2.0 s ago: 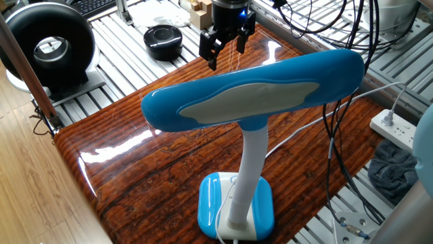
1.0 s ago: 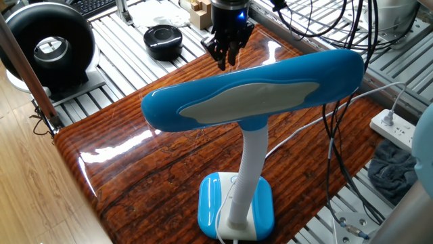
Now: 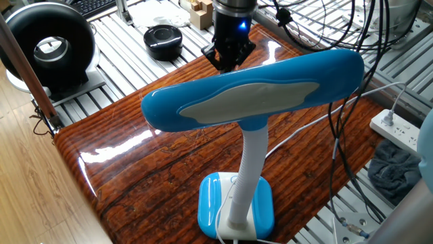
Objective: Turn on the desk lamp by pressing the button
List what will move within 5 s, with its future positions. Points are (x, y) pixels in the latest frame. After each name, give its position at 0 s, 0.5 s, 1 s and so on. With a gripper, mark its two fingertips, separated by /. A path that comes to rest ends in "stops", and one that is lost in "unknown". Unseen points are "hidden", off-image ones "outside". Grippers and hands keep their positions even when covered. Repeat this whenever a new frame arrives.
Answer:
gripper: (224, 79)/(224, 79) (220, 88)/(221, 87) (218, 90)/(219, 90) (217, 100)/(217, 100) (208, 110)/(209, 110) (211, 114)/(211, 114) (213, 114)/(213, 114) (211, 116)/(212, 116) (220, 130)/(220, 130) (225, 142)/(226, 142) (224, 148)/(224, 147)

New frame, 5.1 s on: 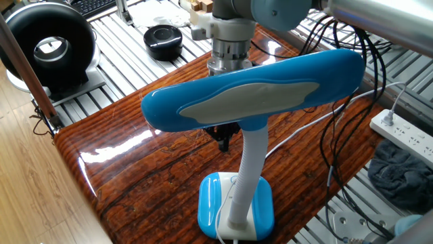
gripper: (223, 148)/(223, 148) (220, 151)/(221, 151) (220, 152)/(220, 152) (216, 154)/(216, 154) (216, 154)/(216, 154) (214, 152)/(214, 152) (215, 151)/(216, 150) (223, 153)/(223, 153) (224, 152)/(224, 152) (220, 143)/(220, 143) (221, 142)/(221, 142)

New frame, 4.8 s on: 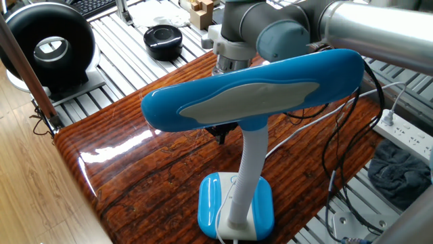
gripper: (219, 141)/(219, 141) (224, 147)/(225, 147) (228, 153)/(229, 153) (232, 154)/(232, 154) (232, 156)/(232, 156) (221, 161)/(221, 161) (223, 167)/(223, 167) (226, 172)/(226, 172) (229, 173)/(229, 173) (232, 177)/(233, 177) (243, 170)/(243, 169)

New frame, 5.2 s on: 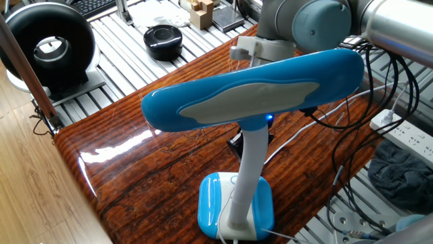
gripper: (243, 169)/(243, 169) (241, 171)/(241, 171) (241, 174)/(241, 174) (237, 175)/(238, 175) (229, 171)/(229, 171) (227, 173)/(227, 173) (227, 177)/(227, 177) (228, 179)/(229, 179) (231, 180)/(231, 180) (233, 179)/(233, 179) (235, 180)/(235, 180)

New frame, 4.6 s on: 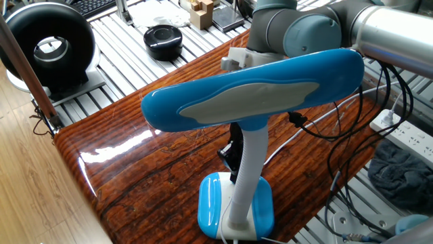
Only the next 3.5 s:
gripper: (233, 179)/(233, 179) (236, 180)/(236, 180) (236, 180)/(237, 180) (235, 180)/(236, 180) (236, 180)/(236, 180) (236, 175)/(236, 175) (242, 155)/(243, 155) (248, 142)/(248, 142)

